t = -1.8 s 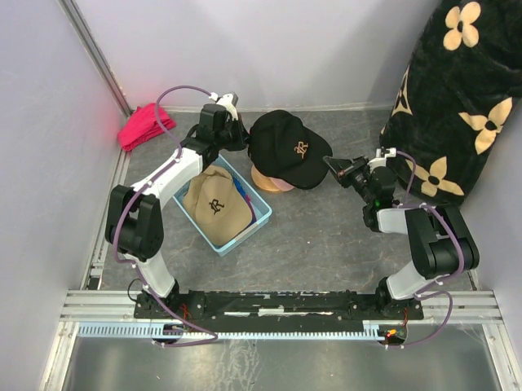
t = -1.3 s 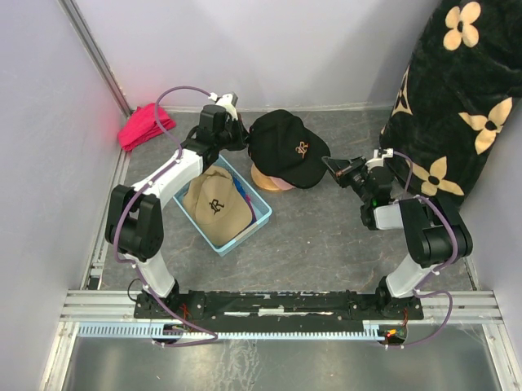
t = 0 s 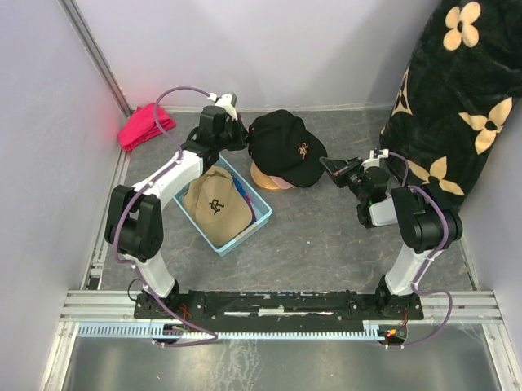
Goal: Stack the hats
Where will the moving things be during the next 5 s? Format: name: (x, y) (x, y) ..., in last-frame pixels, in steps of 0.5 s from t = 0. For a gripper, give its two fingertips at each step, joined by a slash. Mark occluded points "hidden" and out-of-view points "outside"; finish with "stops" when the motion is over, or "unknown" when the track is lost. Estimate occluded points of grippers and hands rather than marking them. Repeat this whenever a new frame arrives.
robot's left gripper: (252, 139)/(252, 139) (251, 139)/(251, 139) (251, 139)/(251, 139) (250, 139)/(250, 139) (245, 142)/(250, 141) (238, 142)/(247, 140) (235, 140)/(245, 138) (230, 132)/(240, 130) (236, 116)/(246, 115) (244, 122)/(253, 121) (243, 129)/(252, 128)
robot's right gripper: (322, 164)/(322, 164) (321, 165)/(321, 165) (322, 164)/(322, 164) (324, 163)/(325, 164) (326, 189)/(332, 195) (333, 171)/(344, 178) (306, 128)/(322, 130) (266, 120)/(283, 117) (262, 118)/(279, 115) (256, 120)/(273, 117) (258, 116)/(277, 112)

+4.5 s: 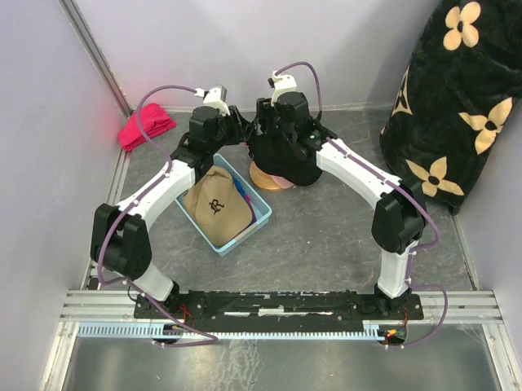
robot's left gripper: (244, 126)/(253, 125) (244, 128)/(252, 126) (247, 119)/(256, 117) (249, 119)/(258, 117) (250, 116)/(257, 115) (247, 116)/(254, 114) (246, 115)/(253, 113) (243, 116)/(252, 114) (237, 119)/(247, 117) stops
robot's right gripper: (256, 120)/(273, 116) (259, 113)/(278, 110) (283, 116)/(304, 114) (296, 129)/(316, 128) (311, 137)/(329, 141) (304, 135)/(320, 141) (305, 135)/(321, 141) (309, 136)/(326, 141) (312, 133)/(330, 138) stops

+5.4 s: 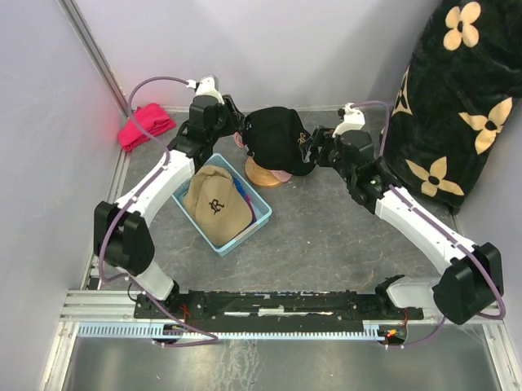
robot's left gripper: (231, 119)/(243, 116) (214, 135)/(226, 131) (204, 159)/(214, 154) (200, 168)/(210, 162) (201, 170)/(211, 165) (201, 174)/(210, 169) (201, 177)/(210, 171) (201, 178)/(210, 172) (202, 178)/(210, 173) (203, 179)/(210, 174) (205, 184)/(213, 180)
robot's right gripper: (302, 144)/(322, 145) (260, 180)/(280, 175) (232, 209)/(253, 205) (225, 204)/(248, 207) (231, 205)/(256, 211) (227, 204)/(251, 211) (224, 204)/(248, 212) (222, 205)/(245, 211) (222, 209)/(245, 214) (222, 203)/(247, 206) (234, 203)/(260, 205)

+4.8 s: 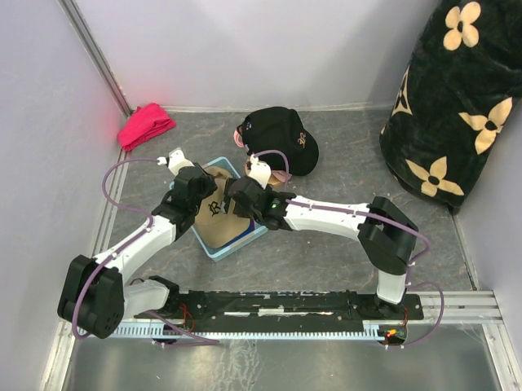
tan cap: (217, 207) (217, 207) (217, 207) (218, 207) (217, 204) (216, 199) (216, 193) (220, 190) (224, 187) (225, 188) (235, 172)
robot's left gripper: (207, 179)/(212, 176) (203, 186)/(213, 181) (200, 188)/(210, 183) (207, 188)/(217, 183) (214, 186)/(214, 186) (206, 171)/(206, 171) (205, 169)/(205, 169) (206, 166)/(206, 166) (208, 164)/(208, 164) (209, 169)/(209, 169) (203, 165)/(205, 163)
robot's right gripper: (224, 203)/(249, 206) (236, 198)/(262, 199) (237, 199)/(263, 199) (238, 199)/(264, 199) (240, 199)/(266, 199) (242, 198)/(268, 198) (243, 209)/(265, 212) (234, 210)/(253, 216) (225, 218)/(243, 223) (231, 217)/(233, 218) (238, 212)/(238, 212)

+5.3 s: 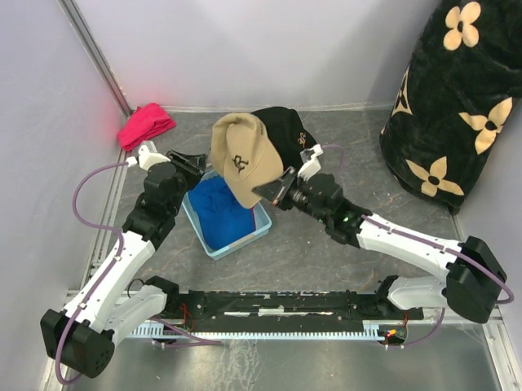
tan cap: (244, 157) (245, 127) (260, 117) (260, 126) (257, 132) (254, 134) (257, 132) (276, 124) (286, 126) (289, 129) (289, 134)
robot's left gripper: (198, 162)/(204, 155) (194, 146)/(202, 137) (192, 132)/(200, 120) (203, 114)/(200, 105) (217, 114)/(205, 106) (220, 109)/(206, 104) (220, 107)/(219, 106) (229, 103)/(228, 102) (243, 105)/(243, 104) (253, 110)/(253, 109) (255, 113)/(255, 112)
robot's right gripper: (254, 189)/(254, 189) (265, 156)/(265, 156) (290, 141)/(290, 141) (292, 157)/(292, 157) (293, 162)/(293, 162) (287, 164)/(287, 164) (284, 160)/(284, 160) (304, 150)/(304, 150) (314, 148)/(314, 148) (327, 140)/(324, 145) (326, 144)/(325, 150)

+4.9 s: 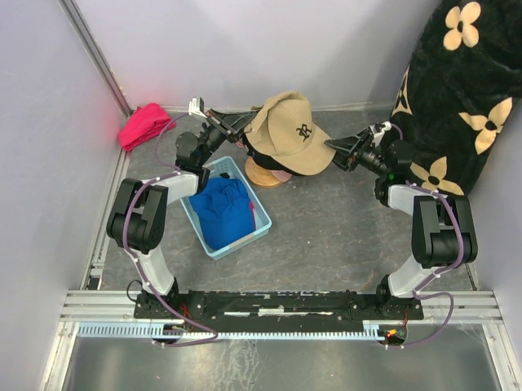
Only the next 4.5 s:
black cap: (278, 141) (278, 141) (278, 141) (278, 140) (277, 137) (277, 136) (277, 136) (276, 135) (274, 132) (272, 131)
tan cap: (289, 134) (288, 137) (286, 139) (284, 138) (282, 136) (279, 134) (279, 134) (279, 134) (276, 131) (275, 130)
wooden hat stand: (266, 166) (266, 166) (266, 166) (266, 166) (265, 162) (263, 160) (263, 160) (263, 160) (261, 158) (260, 157)
robot's left gripper: (255, 113)/(255, 112) (254, 117)/(254, 117) (246, 123)/(246, 123) (245, 124)/(245, 124) (243, 120)/(243, 119) (242, 118)/(242, 117) (240, 119)/(241, 117) (240, 124)/(241, 122) (235, 129)/(237, 124) (230, 131)/(233, 123)
robot's right gripper: (326, 143)/(324, 151) (326, 149)/(326, 149) (324, 150)/(324, 151) (323, 151)/(324, 153) (319, 149)/(320, 151) (323, 159)/(327, 167) (327, 159)/(331, 169) (314, 151)/(315, 162) (312, 146)/(312, 148) (310, 144)/(310, 145)

